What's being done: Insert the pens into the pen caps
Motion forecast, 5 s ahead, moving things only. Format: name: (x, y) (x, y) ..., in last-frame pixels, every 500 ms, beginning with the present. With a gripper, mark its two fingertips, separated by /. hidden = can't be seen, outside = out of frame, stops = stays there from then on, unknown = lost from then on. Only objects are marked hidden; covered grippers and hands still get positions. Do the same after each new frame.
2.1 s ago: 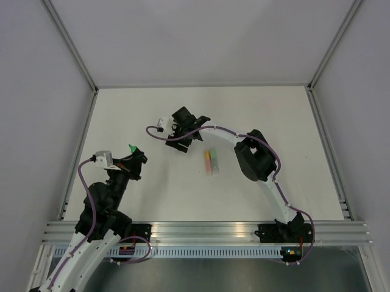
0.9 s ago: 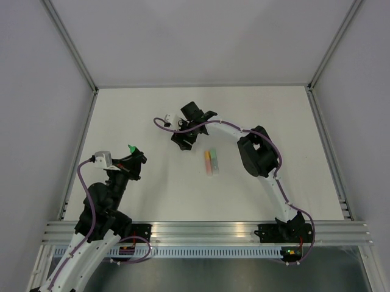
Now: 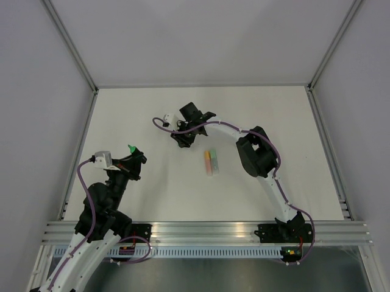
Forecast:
black highlighter pen with green tip: (138, 155) (138, 155) (138, 155) (138, 155) (139, 154) (164, 159) (178, 162) stops
green pen cap: hidden hidden hidden hidden hidden hidden (196, 125) (184, 135) (175, 142) (174, 144) (175, 151)
robot's left gripper: (140, 151)/(140, 151) (140, 151)/(140, 151) (140, 151)/(140, 151) (140, 151)/(141, 151) (140, 151)/(141, 151) (166, 155)/(167, 155) (181, 162)/(181, 162) stops
robot's right gripper: (182, 147)/(183, 141) (183, 149)/(186, 140) (182, 149)/(186, 140) (181, 148)/(184, 139) (181, 146)/(182, 142) (189, 146)/(192, 142) (195, 124)/(200, 122) (182, 135)/(186, 133) (173, 141)/(177, 139) (171, 144)/(176, 142) (172, 151)/(177, 148)

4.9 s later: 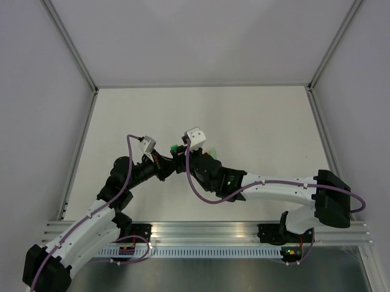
black highlighter pen with green tip: (177, 163) (179, 168) (179, 167) (181, 166) (184, 174) (185, 175) (185, 176) (185, 179) (186, 181) (189, 180) (190, 180)
green pen cap: (175, 150) (175, 155) (175, 155) hidden (182, 163) (182, 165) (183, 167) (183, 168) (185, 170) (188, 168) (190, 168)
robot's left gripper: (180, 161)/(181, 161) (180, 165)/(180, 165) (180, 164)/(181, 164) (185, 166)/(185, 167) (188, 173)/(188, 174) (189, 174)/(189, 174) (188, 175)/(189, 175) (189, 178)/(189, 179) (190, 179)/(190, 180) (192, 179)/(192, 179) (193, 179)/(193, 179)
robot's right gripper: (172, 150)/(177, 148) (171, 155)/(177, 152) (167, 157)/(181, 150) (173, 147)/(188, 136) (176, 162)/(185, 147) (175, 161)/(181, 150) (175, 161)/(177, 157) (175, 166)/(176, 163) (178, 166)/(179, 164) (182, 166)/(183, 163) (183, 166)/(184, 163)

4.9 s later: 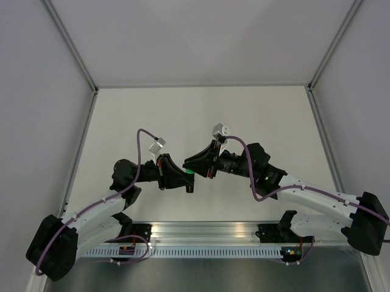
black highlighter pen with green tip: (190, 181) (191, 177) (192, 173) (191, 169) (191, 165) (188, 166) (186, 167) stops
green pen cap: (190, 168) (192, 164) (194, 162) hidden hidden hidden hidden (180, 156) stops
robot's left gripper: (193, 179)/(193, 179) (194, 176)/(194, 176) (196, 172)/(196, 172) (196, 166)/(196, 167) (194, 164)/(194, 165) (194, 165)/(194, 165) (189, 166)/(189, 167) stops
robot's right gripper: (183, 166)/(184, 164) (185, 163)/(187, 161) (186, 159)/(188, 157) (184, 150)/(185, 148) (173, 153)/(182, 144) (175, 156)/(188, 140) (196, 181)/(202, 162) (183, 185)/(186, 175) (179, 181)/(181, 173) stops

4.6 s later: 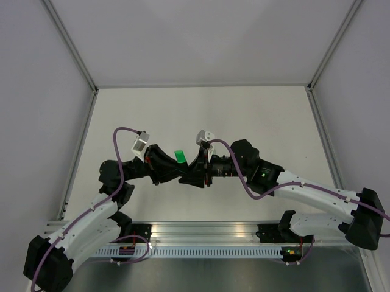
robot's left gripper: (188, 167)/(188, 170) (188, 167)/(188, 168) (188, 164)/(188, 164) (188, 164)/(187, 165) (188, 162)/(187, 166) (186, 159)/(186, 164) (185, 161)/(185, 162) (185, 161)/(185, 162) (185, 162)/(185, 163) (185, 159)/(185, 171) (182, 151)/(183, 166)

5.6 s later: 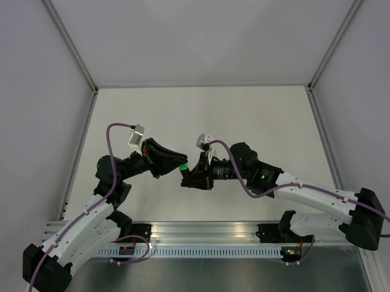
black highlighter pen with green tip: (186, 175) (183, 176) (180, 176) (182, 175) (185, 173) (188, 172) (187, 173) (186, 164) (195, 151) (220, 151) hidden
green pen cap: (182, 164) (176, 167) (172, 169) (174, 167) (178, 164) (181, 163) (181, 164) (178, 156) (187, 142) (218, 141) hidden
robot's left gripper: (187, 156)/(187, 158) (180, 163)/(180, 163) (175, 164)/(175, 164) (182, 161)/(182, 161) (183, 159)/(183, 159) (186, 158)/(186, 159) (187, 159)/(187, 159) (181, 161)/(181, 162) (186, 158)/(188, 172) (179, 155)/(195, 162) (166, 155)/(184, 161)
robot's right gripper: (181, 183)/(182, 182) (181, 184)/(181, 183) (177, 184)/(177, 183) (178, 183)/(179, 181) (181, 179)/(181, 178) (184, 178)/(184, 177) (185, 180)/(185, 178) (183, 180)/(184, 178) (183, 153)/(183, 151) (218, 155)/(220, 155) (225, 161)/(227, 161)

